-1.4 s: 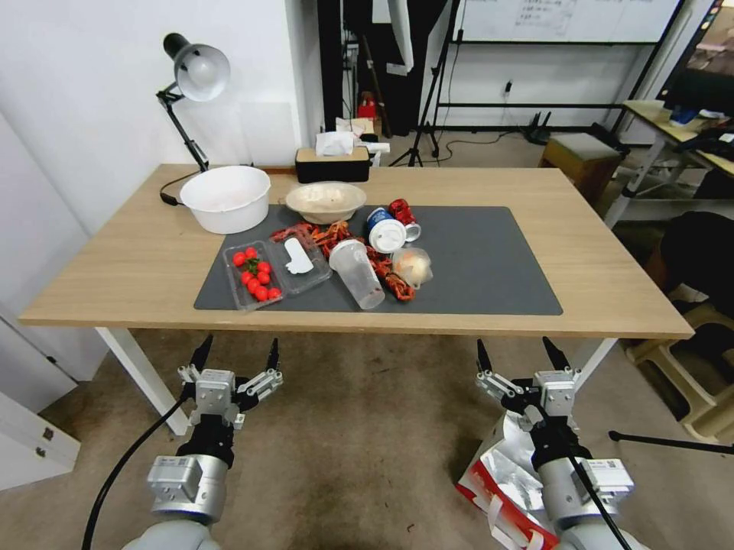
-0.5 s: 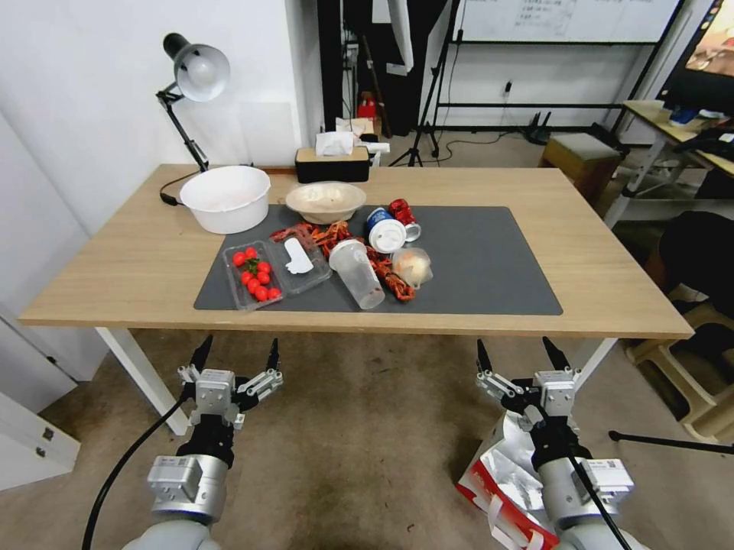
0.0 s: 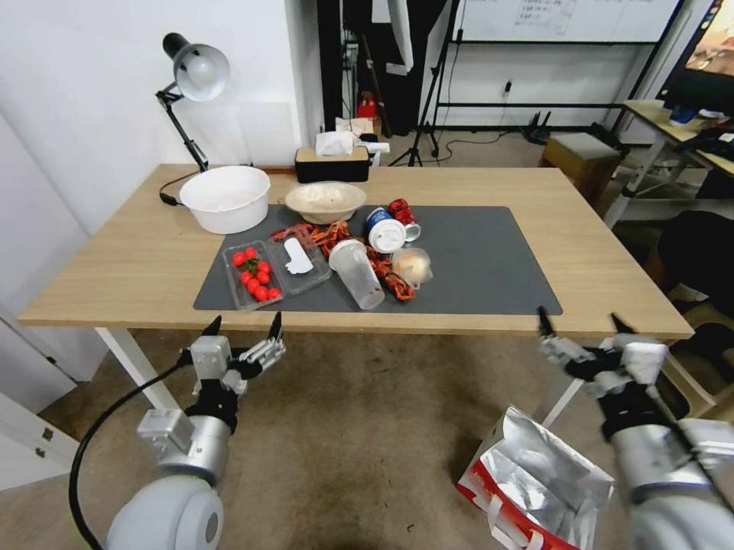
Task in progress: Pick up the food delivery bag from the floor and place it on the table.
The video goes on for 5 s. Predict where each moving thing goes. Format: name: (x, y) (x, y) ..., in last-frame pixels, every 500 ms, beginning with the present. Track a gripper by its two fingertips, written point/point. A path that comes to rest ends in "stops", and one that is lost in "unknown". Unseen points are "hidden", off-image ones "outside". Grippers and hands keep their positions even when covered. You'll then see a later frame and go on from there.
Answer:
red and white delivery bag: (536, 484) (536, 483) (537, 483) (538, 482) (540, 480) (542, 478) (545, 477) (548, 474) (550, 473) (554, 471) (558, 468)

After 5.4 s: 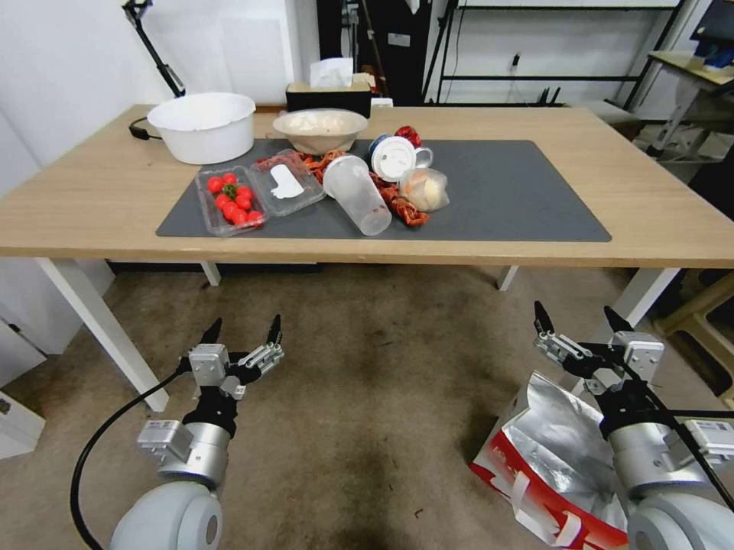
red and white delivery bag: (561, 466) (564, 464) (568, 462) (572, 459) (575, 457) (579, 455) (583, 453) (588, 450) (594, 447) stops
robot's right gripper: (606, 308)/(539, 303) (607, 307)/(540, 302) (607, 307)/(539, 302) (607, 308)/(540, 303) (608, 307)/(540, 302) (607, 307)/(539, 302) (606, 308)/(539, 303) (606, 308)/(539, 303) (605, 308)/(539, 303) (604, 307)/(538, 303) (580, 312)/(523, 322)

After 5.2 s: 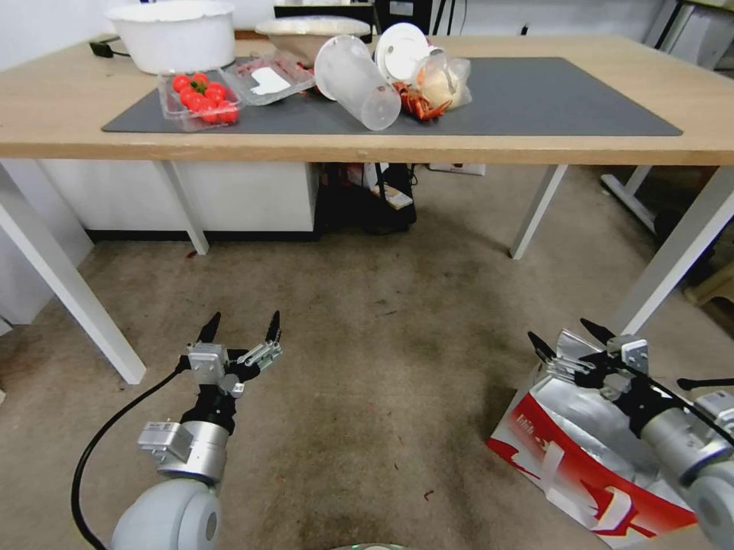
red and white delivery bag: (595, 447) (595, 447) (595, 447) (595, 447) (595, 447) (597, 447) (606, 449) (595, 440) (577, 428) (523, 420) (516, 434)
robot's right gripper: (581, 319)/(529, 331) (590, 328)/(543, 343) (625, 328)/(587, 349) (597, 337)/(566, 357) (588, 345)/(562, 364) (580, 352)/(567, 362) (583, 360)/(583, 360) (584, 360)/(584, 360) (556, 333)/(556, 333) (492, 321)/(492, 321) (482, 328)/(482, 328)

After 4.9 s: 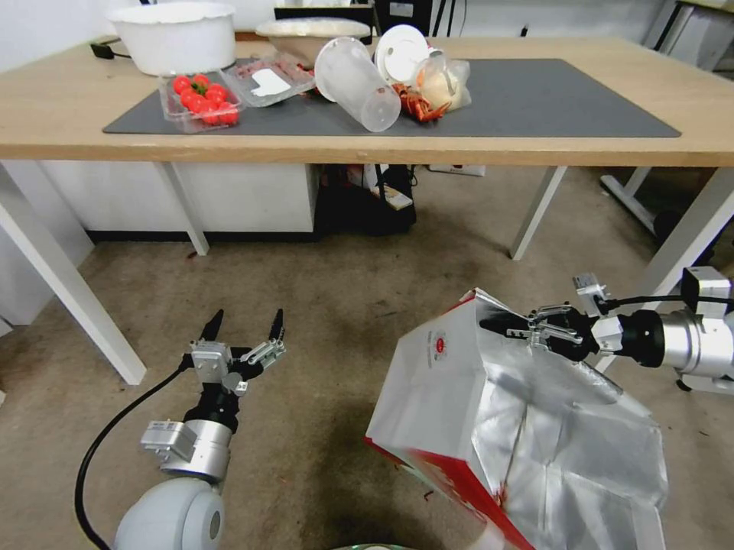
robot's right gripper: (485, 325)/(485, 325) (481, 333)/(481, 333) (481, 340)/(481, 340) (481, 344)/(481, 344) (482, 345)/(482, 345) (481, 346)/(481, 347) (480, 348)/(480, 348) stops

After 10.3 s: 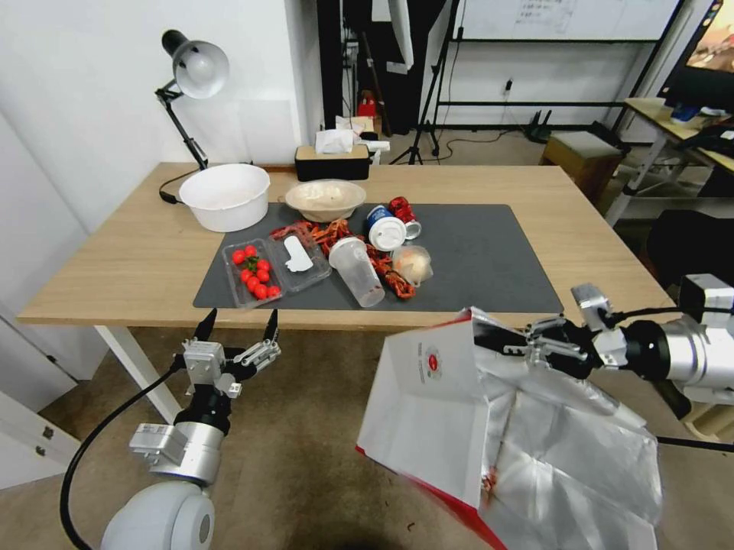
red and white delivery bag: (510, 440) (498, 334) (492, 244) (517, 221) (542, 197) (539, 194) (541, 195) stops
robot's right gripper: (479, 342)/(479, 342) (484, 248)/(484, 248) (547, 103)/(547, 103) (612, 81)/(612, 81) (619, 106)/(619, 106) (606, 125)/(606, 125) (604, 136)/(604, 136) (602, 147)/(602, 147) (603, 150)/(602, 150) (606, 151)/(603, 149) (625, 150)/(599, 134)

